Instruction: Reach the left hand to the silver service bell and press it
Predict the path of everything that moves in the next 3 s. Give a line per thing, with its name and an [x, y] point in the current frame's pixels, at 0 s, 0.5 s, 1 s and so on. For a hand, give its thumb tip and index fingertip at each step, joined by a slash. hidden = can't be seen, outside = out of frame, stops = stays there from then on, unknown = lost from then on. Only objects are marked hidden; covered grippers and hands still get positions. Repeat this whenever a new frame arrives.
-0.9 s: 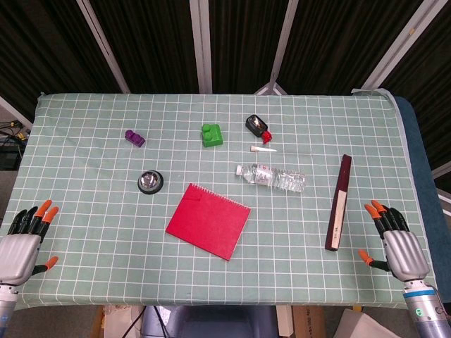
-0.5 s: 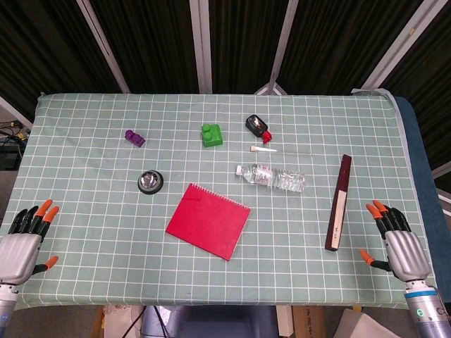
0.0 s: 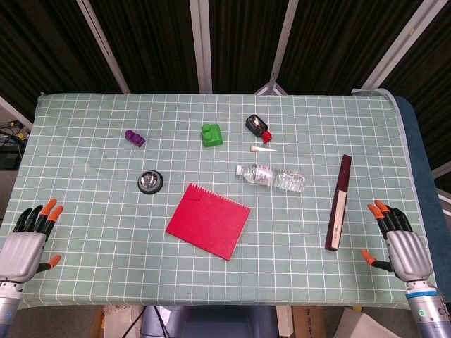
left hand: [60, 256]/[62, 206] [89, 230]/[99, 185] [122, 213]/[136, 171] [139, 211]/[153, 171] [140, 213]/[151, 173] [144, 197]/[156, 156] [106, 204]/[115, 168]

